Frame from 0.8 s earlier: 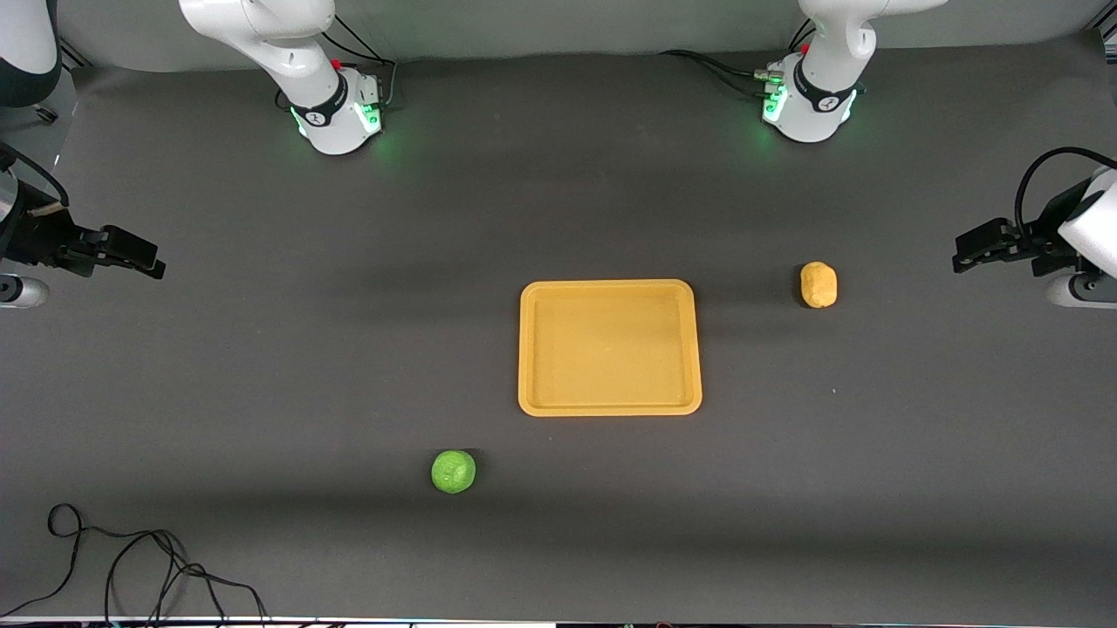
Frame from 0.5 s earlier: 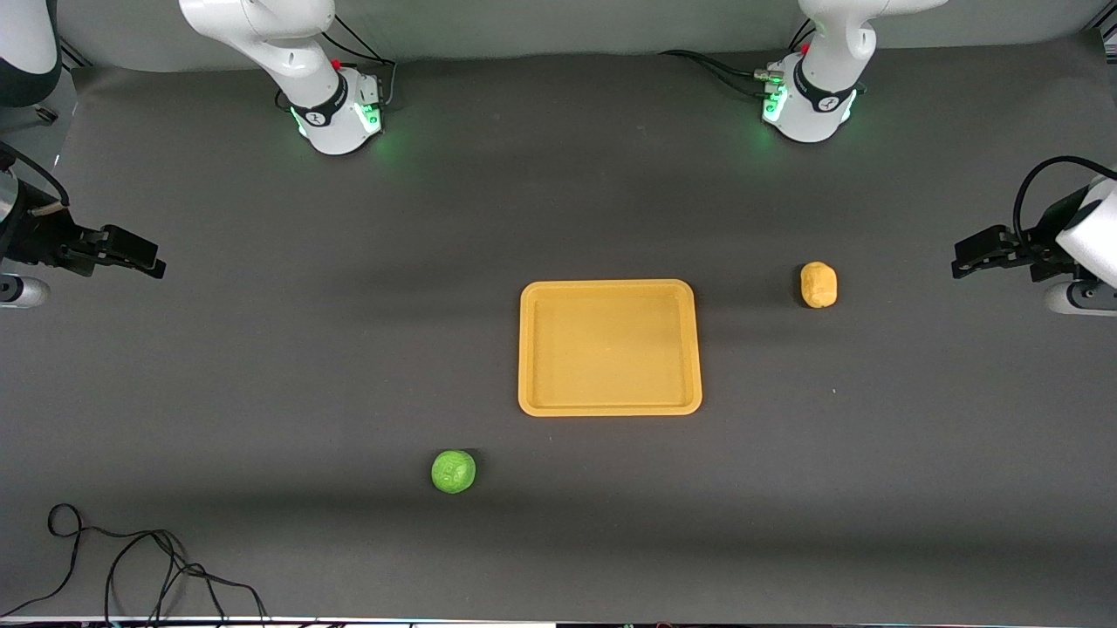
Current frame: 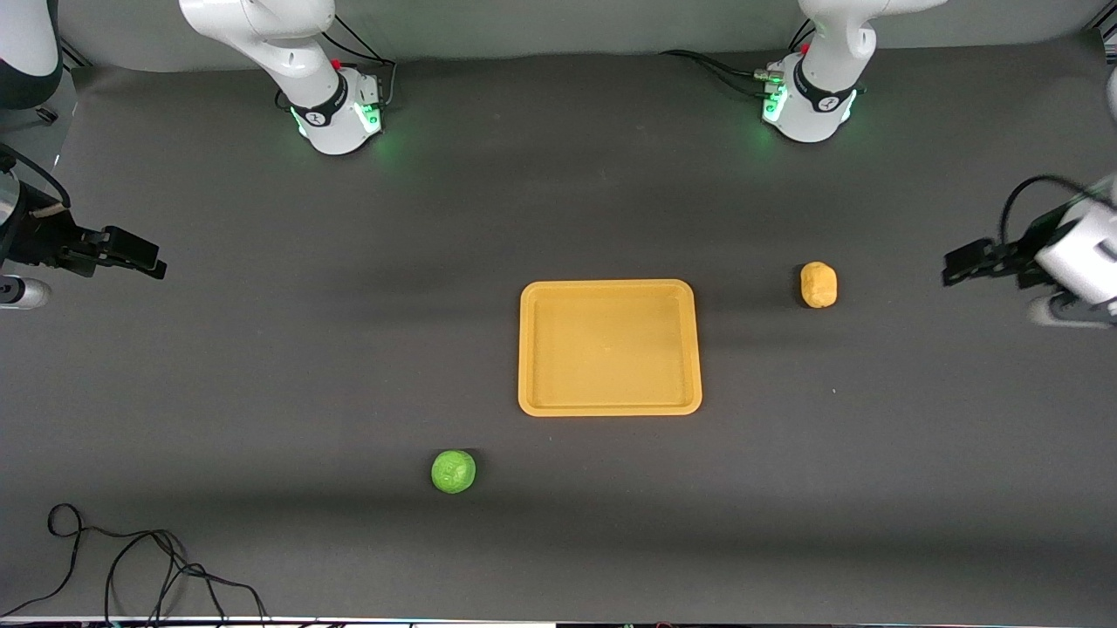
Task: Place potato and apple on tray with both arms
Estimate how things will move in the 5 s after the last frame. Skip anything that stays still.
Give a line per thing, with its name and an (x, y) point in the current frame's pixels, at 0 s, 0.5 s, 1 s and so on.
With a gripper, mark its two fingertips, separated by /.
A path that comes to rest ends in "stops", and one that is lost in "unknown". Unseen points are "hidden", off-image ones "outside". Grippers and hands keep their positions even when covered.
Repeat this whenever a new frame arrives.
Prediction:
green apple: (454, 471) (454, 471) (454, 471) (454, 471) (454, 471) (454, 471) (445, 470) (416, 446) (427, 369) (496, 318) (541, 312)
yellow potato: (819, 284) (819, 284) (819, 284) (822, 284) (771, 296) (696, 322) (672, 342) stops
robot's left gripper: (948, 279)/(1017, 281) (854, 284)/(908, 288) (809, 272)/(855, 277) (798, 286)/(826, 290) (774, 297)/(805, 297) (662, 336)/(691, 334) (656, 342)/(685, 340) (656, 341)/(687, 340) (649, 344)/(695, 342) (740, 325)/(797, 322) (932, 260)/(999, 260)
robot's right gripper: (96, 270)/(161, 273) (120, 278)/(183, 278) (241, 333)/(304, 330) (351, 396)/(411, 399) (403, 446)/(456, 448) (419, 469)/(468, 469) (432, 474)/(466, 474) (387, 452)/(426, 453) (399, 365)/(442, 367) (470, 319)/(511, 323) (546, 291)/(586, 299)

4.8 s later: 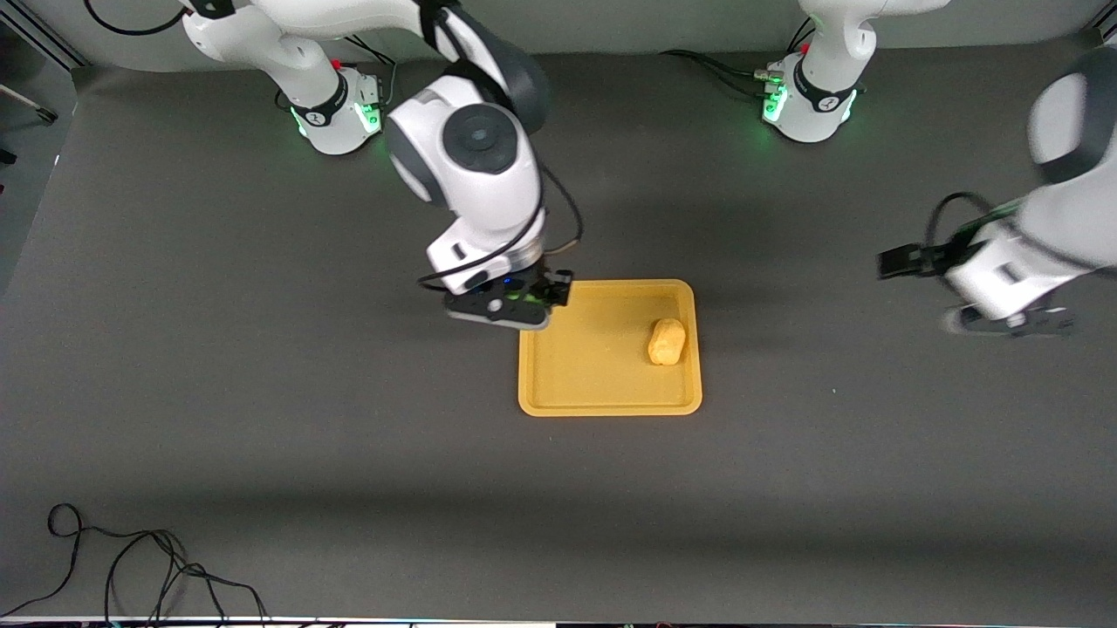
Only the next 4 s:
green apple: (531, 305) (560, 325) (589, 345) (599, 352) stops
robot's left gripper: (883, 273)/(948, 275) (951, 254)/(1024, 255) (935, 239)/(1006, 240) (942, 238)/(1015, 240) (950, 245)/(1025, 247) (953, 244)/(1027, 247) (945, 251)/(1017, 255) (949, 255)/(1022, 259) (952, 255)/(1025, 259)
robot's right gripper: (507, 303)/(547, 310) (587, 304)/(623, 311) (584, 346)/(616, 354) (578, 347)/(625, 358) (541, 296)/(597, 313) (356, 291)/(423, 300) (133, 278)/(201, 278) (70, 279)/(138, 278) (72, 279)/(141, 277)

